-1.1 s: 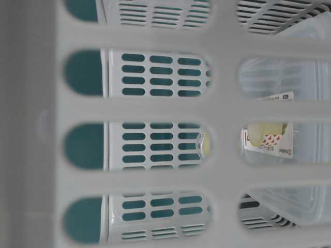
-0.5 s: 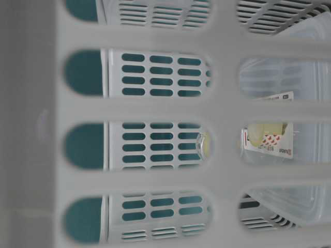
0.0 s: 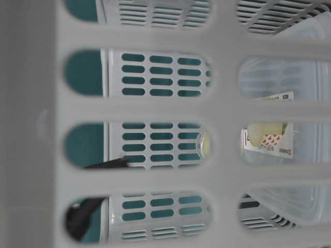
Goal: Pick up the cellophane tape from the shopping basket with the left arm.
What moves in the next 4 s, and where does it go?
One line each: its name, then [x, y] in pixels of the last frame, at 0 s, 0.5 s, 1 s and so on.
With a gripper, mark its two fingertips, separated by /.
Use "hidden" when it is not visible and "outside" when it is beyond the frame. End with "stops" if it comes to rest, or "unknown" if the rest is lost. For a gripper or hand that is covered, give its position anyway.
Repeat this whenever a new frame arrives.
yellowish cellophane tape roll: [265, 131] [265, 131] [265, 132] [257, 132] [222, 126] [187, 121] [135, 117] [58, 114] [59, 114]
black robot gripper: [129, 165]/[126, 159] [208, 137]/[202, 127] [280, 128]/[270, 121] [280, 123]/[273, 119] [241, 123]/[235, 118] [202, 124]/[197, 117] [146, 122]/[142, 115] [62, 118]/[59, 111] [63, 117]/[60, 110]

